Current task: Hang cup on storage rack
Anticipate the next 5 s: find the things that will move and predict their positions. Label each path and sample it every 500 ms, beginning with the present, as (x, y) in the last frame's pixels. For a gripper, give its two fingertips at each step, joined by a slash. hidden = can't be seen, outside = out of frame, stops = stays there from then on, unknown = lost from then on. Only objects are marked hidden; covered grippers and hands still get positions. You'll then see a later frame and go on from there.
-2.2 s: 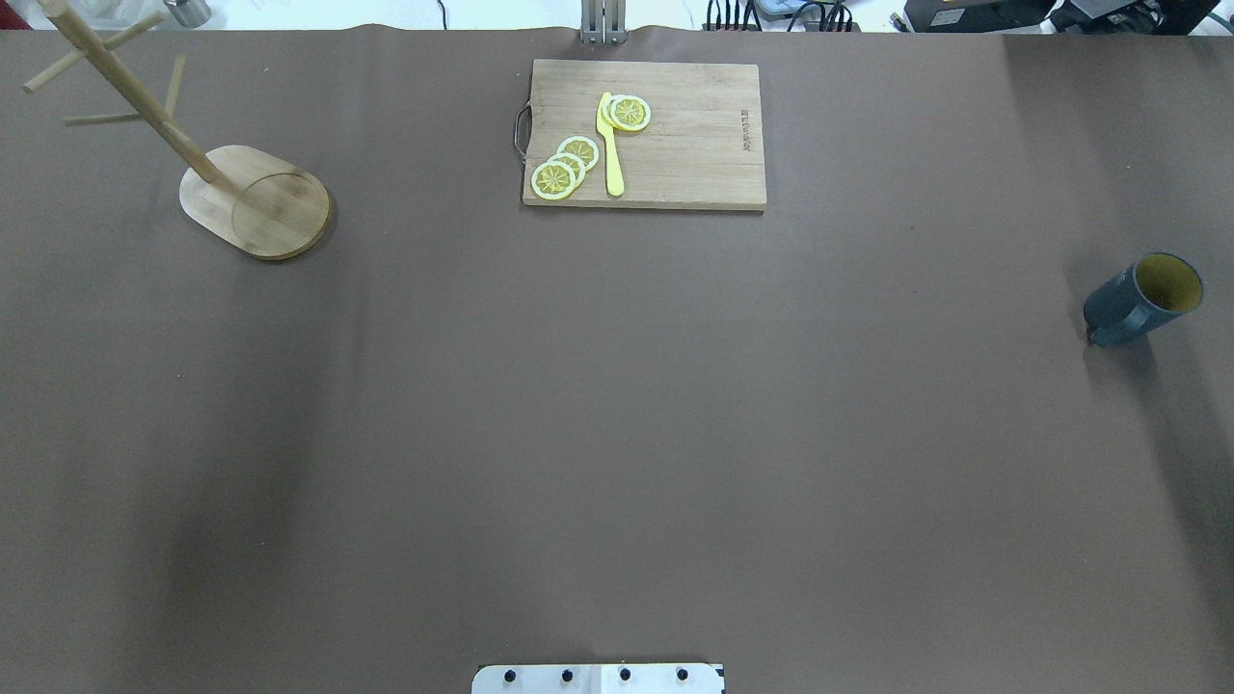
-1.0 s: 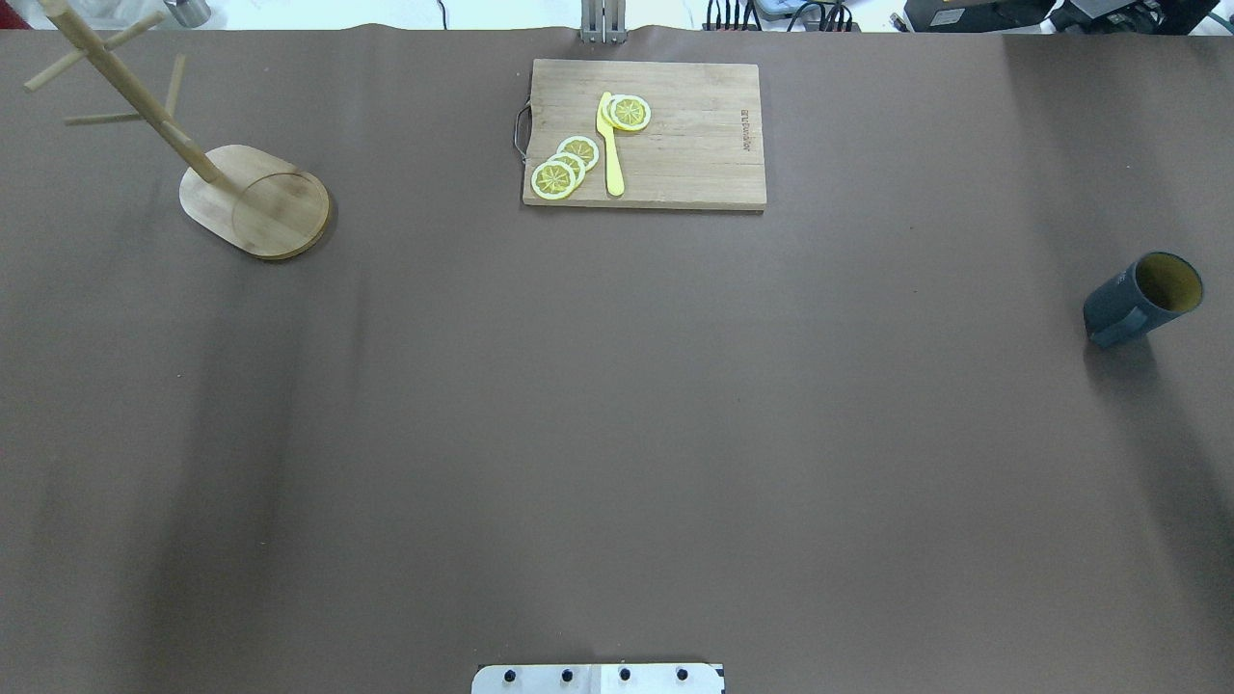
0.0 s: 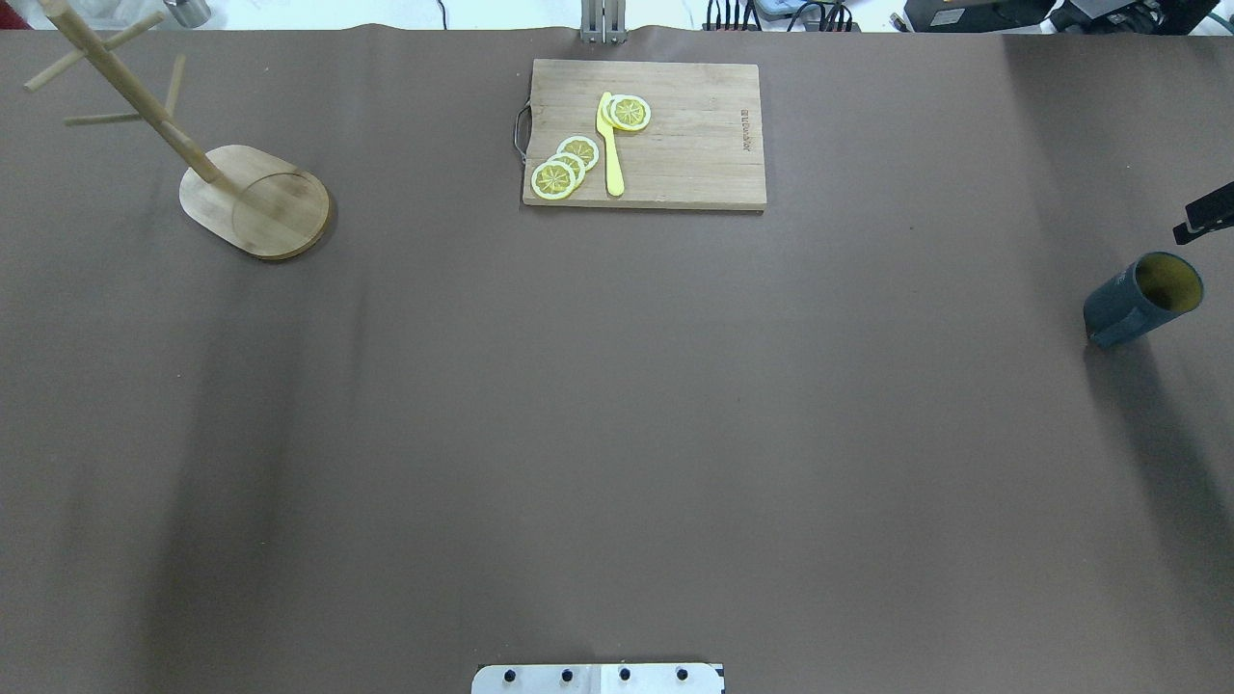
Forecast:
blue mug: (1141, 301) (1141, 300) (1127, 298) (978, 290) (829, 281) (691, 305) (582, 347) (553, 371) stops
robot's left gripper: outside outside outside outside outside outside outside outside (168, 228)/(209, 254) (413, 309)/(442, 339) (487, 377)/(520, 412)
robot's right gripper: (1183, 236)/outside (1151, 267)/(1217, 263) (1141, 285)/(1176, 281) (1121, 260)/(1124, 260) (906, 256)/(909, 257) (697, 328)/(700, 329) (602, 355)/(605, 355) (594, 370)/(601, 372) (587, 351)/(630, 363) (756, 261)/(800, 272) (916, 241)/(961, 242)

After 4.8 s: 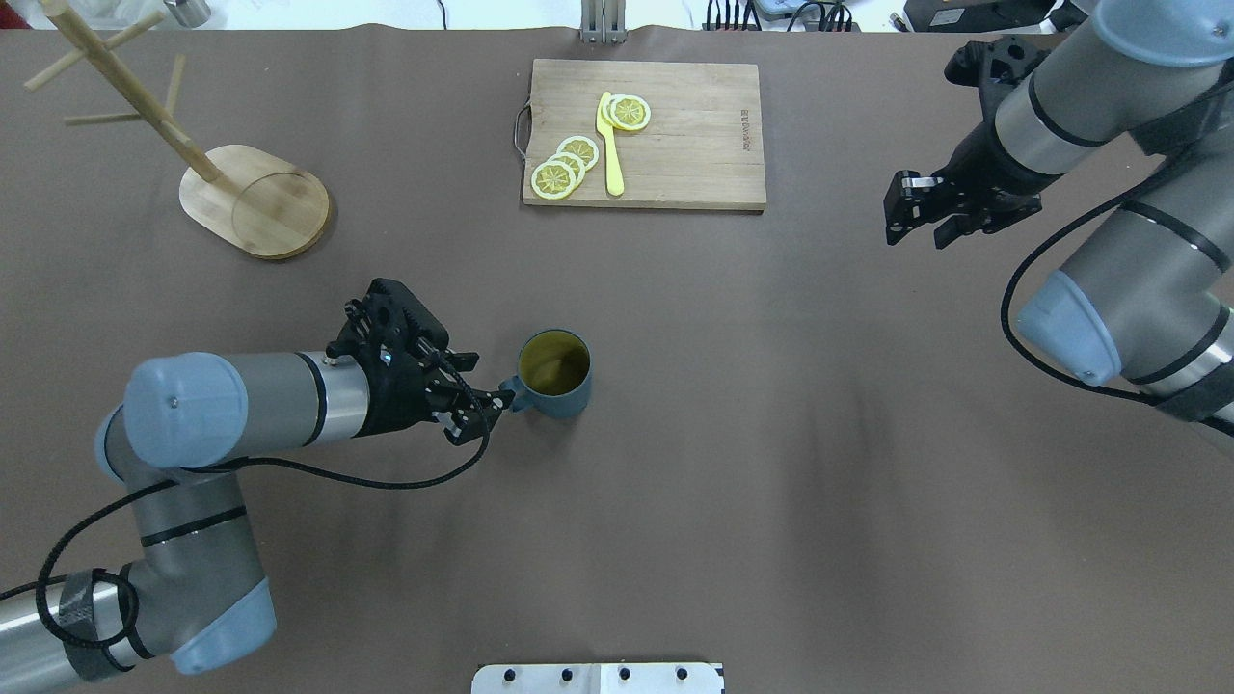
blue mug: (551, 376) (551, 376) (551, 376) (550, 377) (549, 377) (547, 377) (544, 364) (529, 338) (399, 202) (318, 111) (294, 57)
robot's left gripper: (474, 360)/(506, 394) (497, 389)/(530, 424) (496, 381)/(527, 417) (490, 375)/(519, 406) (496, 379)/(515, 400) (504, 379)/(520, 397) (525, 378)/(526, 380) (502, 316)/(504, 317) (369, 215)/(372, 215) (311, 171)/(313, 168) (319, 103)/(319, 99)
robot's right gripper: (885, 240)/(929, 243) (934, 246)/(979, 246) (937, 246)/(982, 247) (935, 246)/(980, 247) (934, 245)/(979, 246) (931, 244)/(977, 245) (930, 243)/(976, 244) (930, 243)/(976, 244) (929, 241)/(977, 242) (926, 235)/(975, 236) (922, 230)/(971, 230)

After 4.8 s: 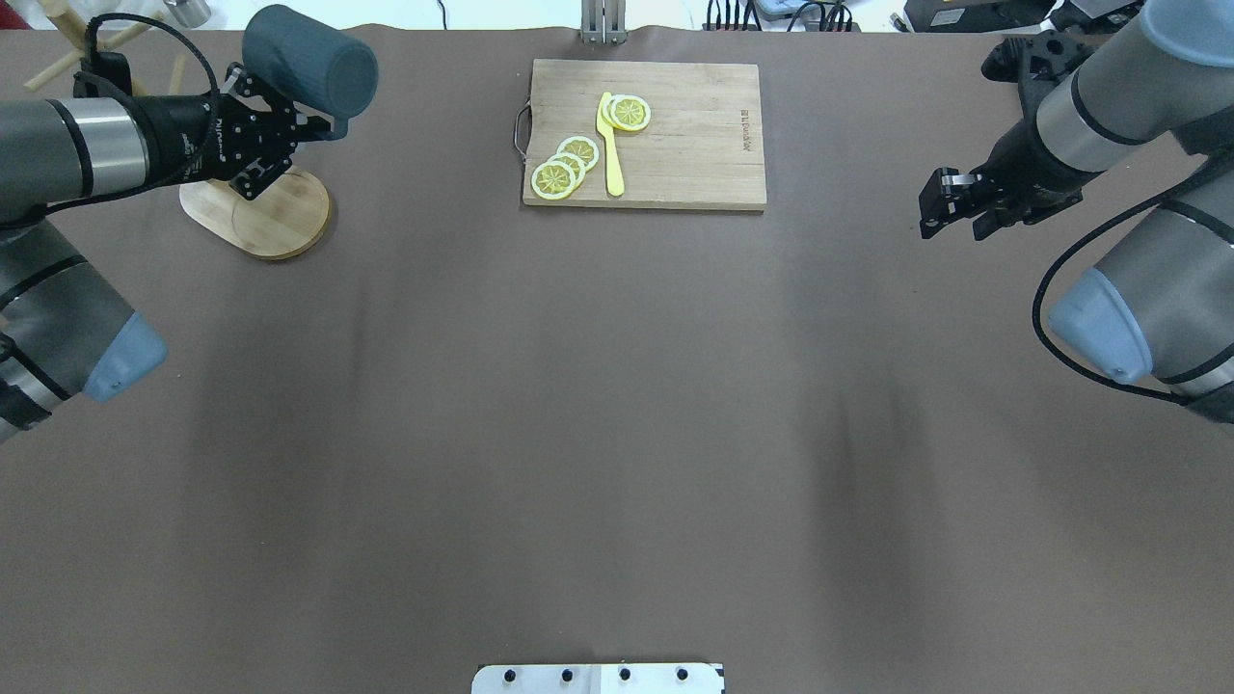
blue mug: (310, 64) (263, 45) (216, 26) (187, 17) (172, 21) (166, 31) (167, 44) stops
robot's left gripper: (326, 130)/(326, 126) (284, 74)/(282, 70) (250, 72)/(248, 68) (244, 69)/(242, 66) (230, 68)/(227, 65) (224, 76)/(222, 73) (239, 91)/(218, 65) (235, 123)/(175, 51) (210, 128)/(151, 43) (184, 124)/(154, 33) (36, 160)/(75, 116)
robot's right gripper: (924, 232)/(973, 232) (915, 228)/(964, 228) (908, 225)/(957, 225) (907, 227)/(956, 227) (902, 234)/(951, 232) (900, 235)/(949, 234) (897, 235)/(948, 233) (896, 236)/(947, 234) (897, 236)/(948, 235) (908, 224)/(974, 220) (953, 209)/(1032, 204)

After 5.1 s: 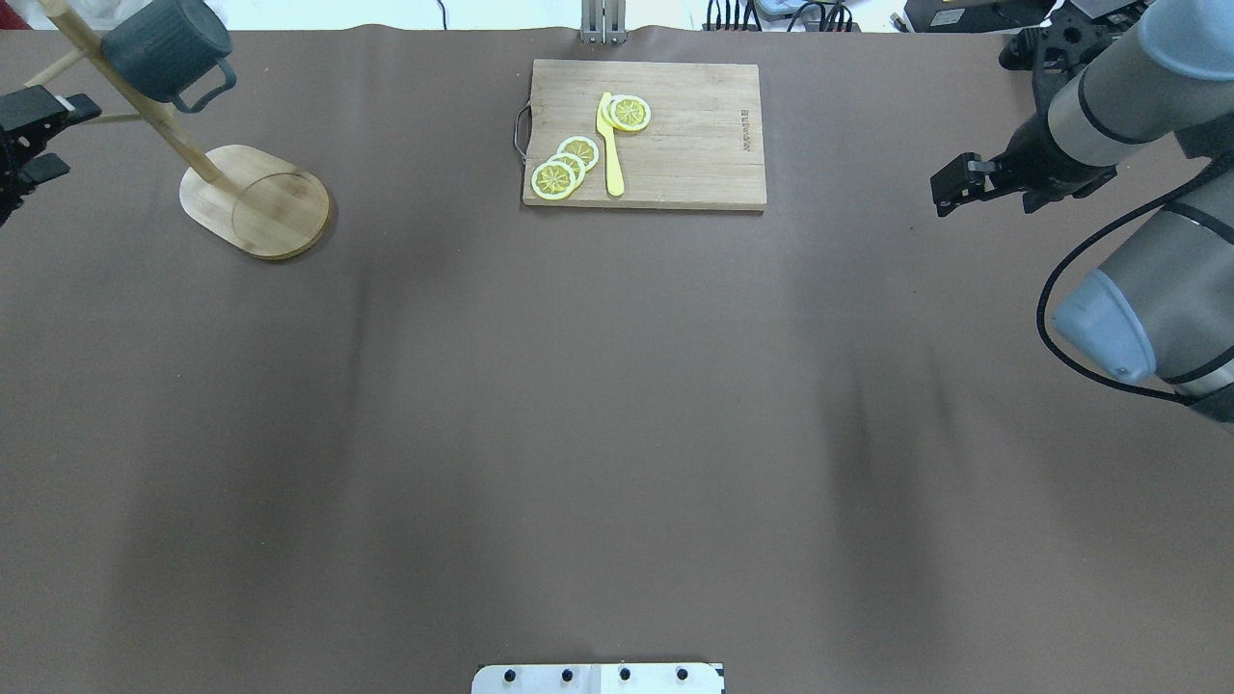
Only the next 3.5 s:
robot's left gripper: outside/(50, 129) outside outside outside outside outside outside outside
robot's right gripper: (969, 207)/(1049, 200) (1070, 201)/(1154, 186) (1130, 210)/(1215, 191) (1144, 220)/(1226, 204) (1186, 218)/outside outside outside outside

